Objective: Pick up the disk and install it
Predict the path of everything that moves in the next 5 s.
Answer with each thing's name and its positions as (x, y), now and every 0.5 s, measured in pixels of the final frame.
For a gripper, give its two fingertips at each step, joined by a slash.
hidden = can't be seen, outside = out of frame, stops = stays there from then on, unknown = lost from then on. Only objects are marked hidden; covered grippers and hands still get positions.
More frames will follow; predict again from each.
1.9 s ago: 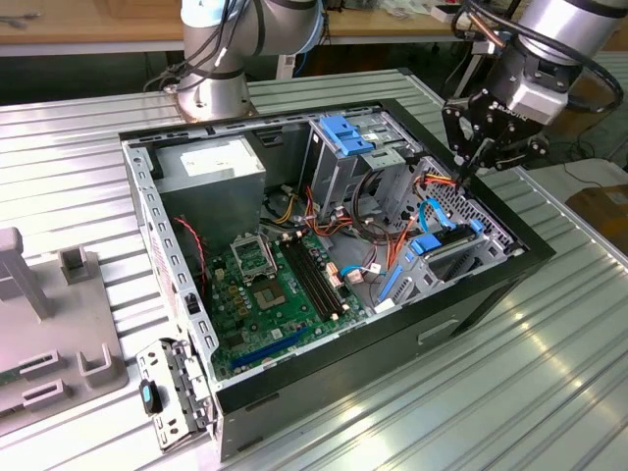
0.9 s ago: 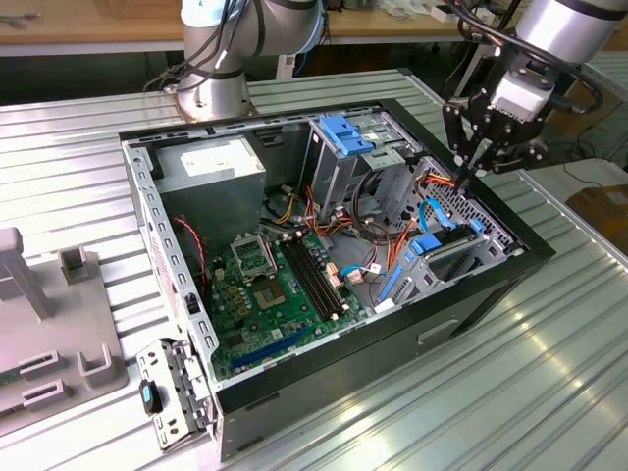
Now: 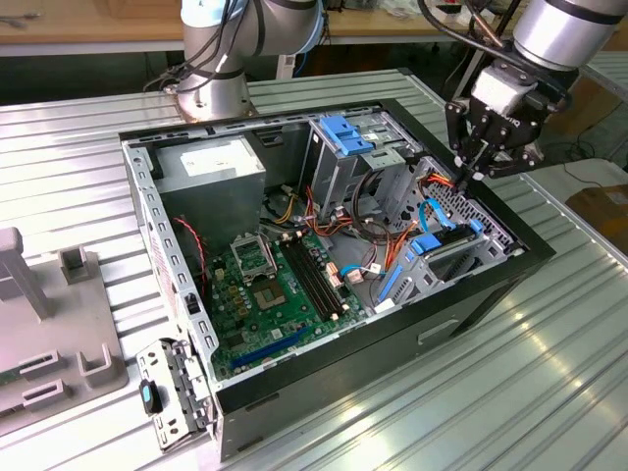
orange and red SATA power cable: (439, 181) (438, 182) (438, 184) (440, 186) (443, 189) (444, 191) (445, 193) (446, 196) stops
gripper: (460, 181)/(464, 184) (459, 182)/(462, 185) (459, 186)/(463, 189) (462, 189)/(465, 193) (466, 194)/(469, 198) (468, 196)/(471, 200) (469, 198)/(472, 202) (470, 204)/(473, 208) stops

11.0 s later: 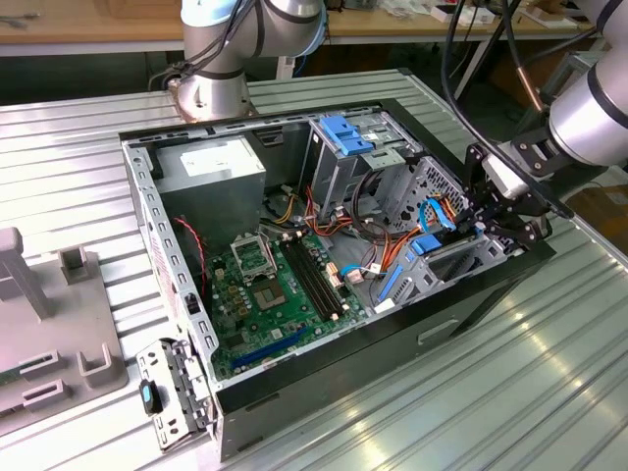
gripper: (463, 221)/(466, 225) (462, 222)/(465, 226) (462, 222)/(465, 227) (460, 220)/(466, 230) (457, 213)/(471, 235) (460, 210)/(474, 231) (459, 209)/(474, 231) (459, 209)/(474, 231) (460, 208)/(475, 230) (466, 209)/(481, 230) (470, 215)/(487, 236)

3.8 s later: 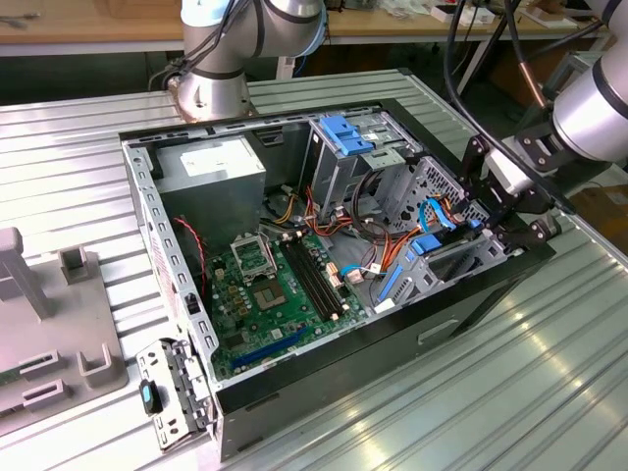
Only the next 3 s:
gripper: (460, 209)/(474, 230) (463, 208)/(478, 230) (470, 215)/(487, 236) (469, 215)/(486, 236) (465, 213)/(482, 233) stops

